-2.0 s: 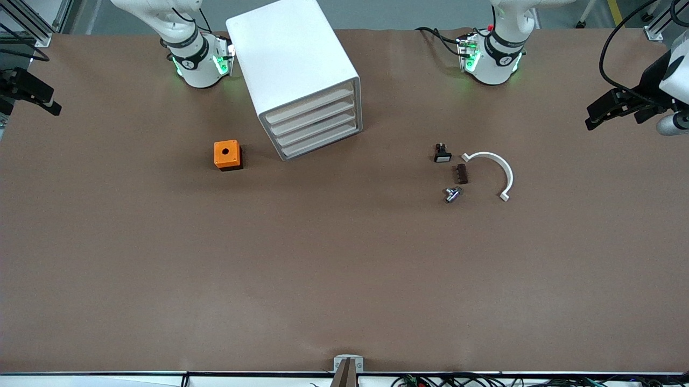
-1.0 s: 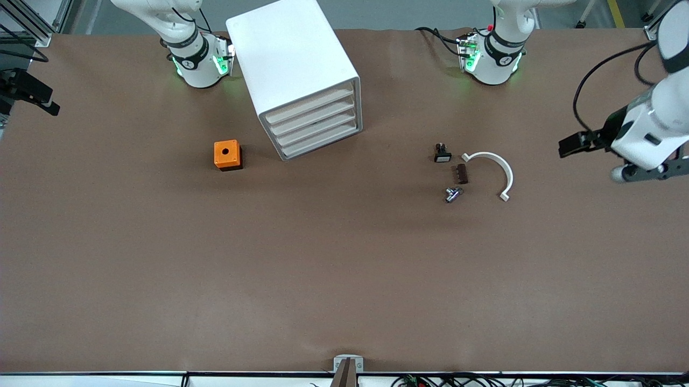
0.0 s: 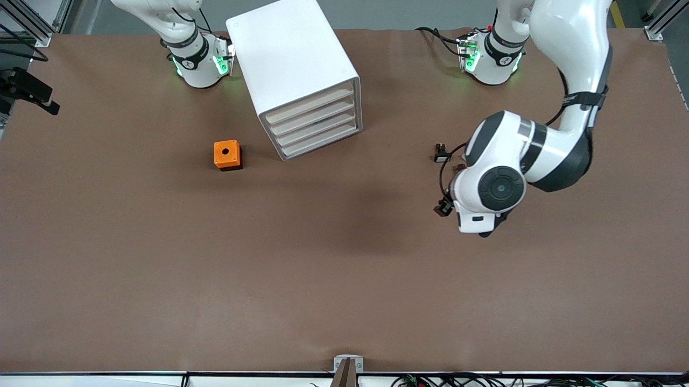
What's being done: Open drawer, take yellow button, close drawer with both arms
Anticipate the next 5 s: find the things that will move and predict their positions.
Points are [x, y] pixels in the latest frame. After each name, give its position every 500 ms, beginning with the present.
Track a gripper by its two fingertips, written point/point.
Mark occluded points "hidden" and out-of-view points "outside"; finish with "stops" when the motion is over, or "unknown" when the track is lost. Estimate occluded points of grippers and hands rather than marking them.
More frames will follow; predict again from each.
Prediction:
white top drawer: [294, 65] [294, 65] [294, 65] [294, 65] [294, 65] [294, 65] [294, 65] [301, 81] [317, 108] [315, 116] [315, 116]
yellow button with black body: hidden hidden hidden hidden hidden hidden hidden [323, 94] [338, 116] [331, 126] [331, 126]
robot's left gripper: [442, 200]/[464, 175] [401, 184]/[412, 154] [372, 168]/[375, 138] [348, 151]/[345, 123] [330, 130]/[326, 110] [328, 116]/[324, 100] [323, 102]/[321, 94] [332, 113]/[331, 110] [350, 140]/[349, 137] [368, 159]/[364, 141] [410, 193]/[409, 164]
robot's right gripper: [11, 110]/[56, 111] [10, 110]/[56, 111] [10, 110]/[56, 111] [10, 111]/[55, 113] [31, 137]/[73, 139] [37, 150]/[77, 152] [37, 149]/[76, 153] [50, 147]/[87, 156] [133, 132]/[166, 150] [223, 113]/[251, 137] [283, 113]/[306, 137]

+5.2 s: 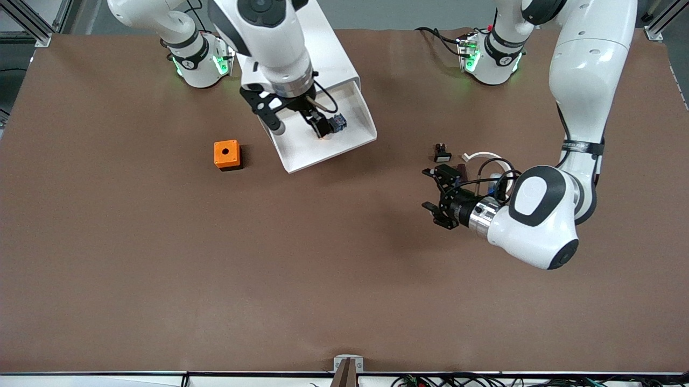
white top drawer: [315, 116] [315, 116] [315, 116] [315, 116] [315, 116] [315, 116] [315, 116] [315, 116] [312, 109] [302, 88] [296, 69]
yellow button with black body: [331, 126] [331, 126] [331, 126] [331, 126] [331, 129] [306, 147] [234, 182] [159, 213] [127, 226] stops
robot's left gripper: [425, 201]/[424, 171] [448, 215]/[451, 183] [454, 222]/[460, 189] [454, 223]/[467, 189] [458, 221]/[476, 191] [436, 213]/[462, 190] [387, 204]/[416, 188] [346, 173]/[376, 163] [329, 155]/[360, 147] [316, 136]/[345, 126] [307, 117]/[336, 106]
robot's right gripper: [299, 109]/[321, 134] [319, 108]/[340, 132] [324, 112]/[345, 135] [324, 115]/[344, 137] [331, 122]/[341, 133] [316, 131]/[327, 142] [229, 178]/[243, 186] [147, 208]/[162, 213] [115, 223]/[128, 225] [123, 225]/[136, 227] [122, 227]/[137, 228]

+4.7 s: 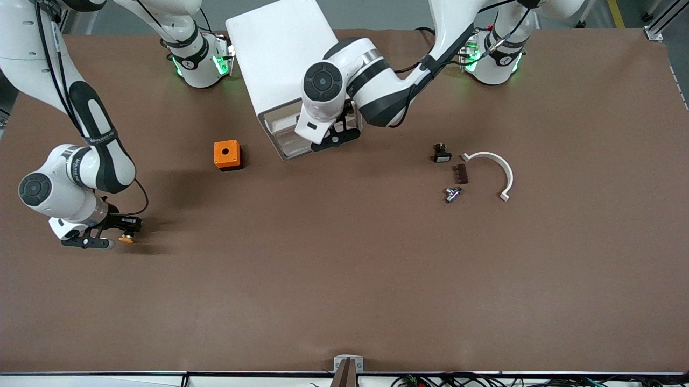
robot's left gripper: [310, 124]/[339, 114] [306, 115]/[334, 103] [326, 143]/[353, 127] [423, 218]/[446, 193] [496, 234]/[523, 210] [557, 217]/[595, 199] [600, 157]/[646, 148] [597, 126]/[643, 119] [580, 125]/[627, 120] [576, 124]/[622, 120] [582, 124]/[629, 119]
robot's right gripper: [123, 227]/[136, 228] [115, 228]/[139, 229] [99, 219]/[129, 221] [90, 185]/[124, 190] [63, 140]/[105, 145] [38, 129]/[83, 136] [33, 128]/[78, 135] [33, 130]/[77, 136] [22, 118]/[65, 123] [13, 108]/[57, 111] [23, 113]/[66, 114]

